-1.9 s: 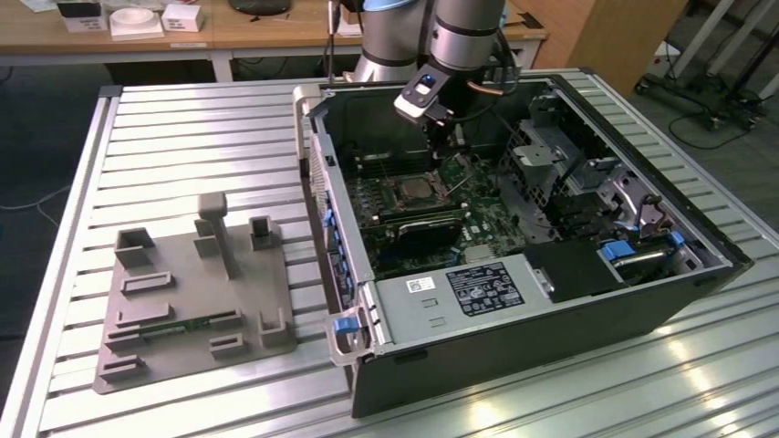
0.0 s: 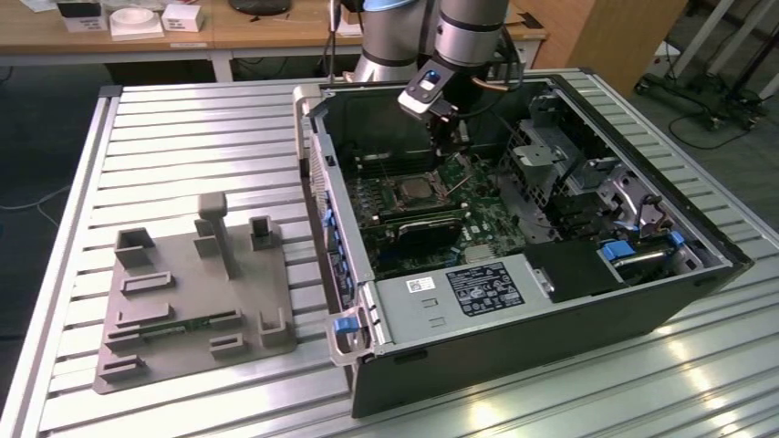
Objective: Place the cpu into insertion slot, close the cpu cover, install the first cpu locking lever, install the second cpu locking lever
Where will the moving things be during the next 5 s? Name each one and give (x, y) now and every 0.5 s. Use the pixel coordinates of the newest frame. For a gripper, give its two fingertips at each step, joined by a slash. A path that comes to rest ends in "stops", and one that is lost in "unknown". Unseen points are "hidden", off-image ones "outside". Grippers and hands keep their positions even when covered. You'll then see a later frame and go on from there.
gripper: (438, 168)/(438, 168) (439, 168)/(439, 168) (442, 167)/(442, 167) (445, 167)/(445, 167) (448, 167)/(448, 166) (450, 166)/(450, 166) (451, 164)/(451, 164) (453, 163)/(453, 163) (457, 162)/(457, 162) (461, 162)/(461, 162) (463, 161)/(463, 161)

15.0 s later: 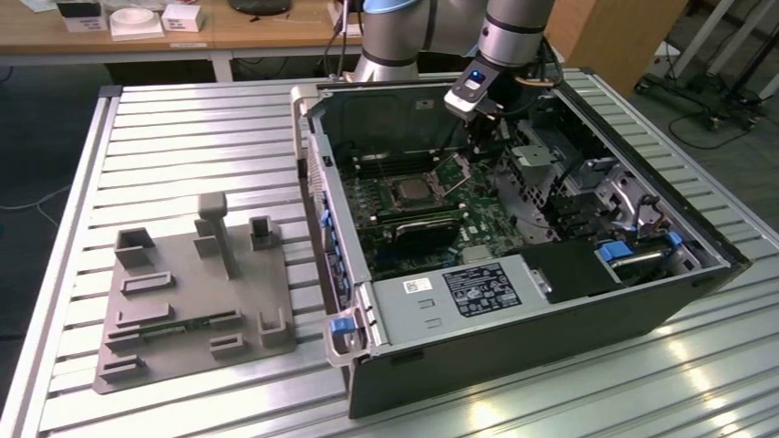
metal cpu socket cover: (450, 175) (450, 175) (450, 175) (446, 177) (423, 186) (414, 190) stops
gripper: (471, 165)/(471, 165) (471, 165)/(471, 165) (471, 165)/(471, 165) (474, 164)/(474, 164) (475, 165)/(475, 165) (475, 165)/(475, 165) (472, 166)/(472, 165) (469, 166)/(469, 166) (465, 167)/(465, 167) (461, 168)/(460, 168) (455, 169)/(455, 169)

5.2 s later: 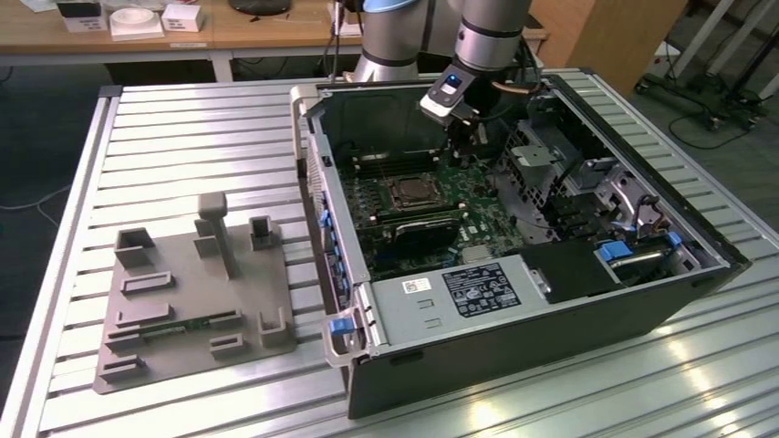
gripper: (453, 169)/(453, 169) (448, 170)/(448, 170) (441, 171)/(441, 171) (435, 172)/(435, 172) (429, 172)/(429, 172) (427, 173)/(427, 173) (427, 173)/(427, 173) (426, 173)/(426, 173) (422, 173)/(422, 173) (417, 174)/(417, 174) (412, 175)/(412, 175)

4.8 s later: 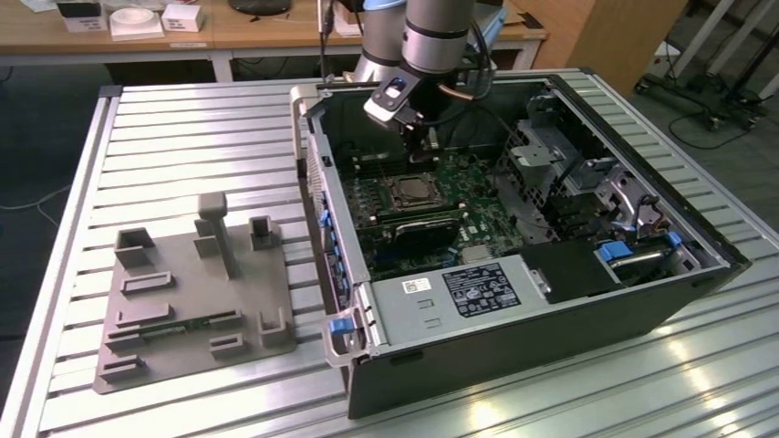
gripper: (414, 175)/(414, 174) (408, 175)/(408, 175) (401, 176)/(401, 176) (396, 177)/(396, 177) (395, 177)/(395, 177) (395, 177)/(395, 177) (395, 177)/(395, 177) (395, 174)/(395, 174) (396, 171)/(396, 171) stops

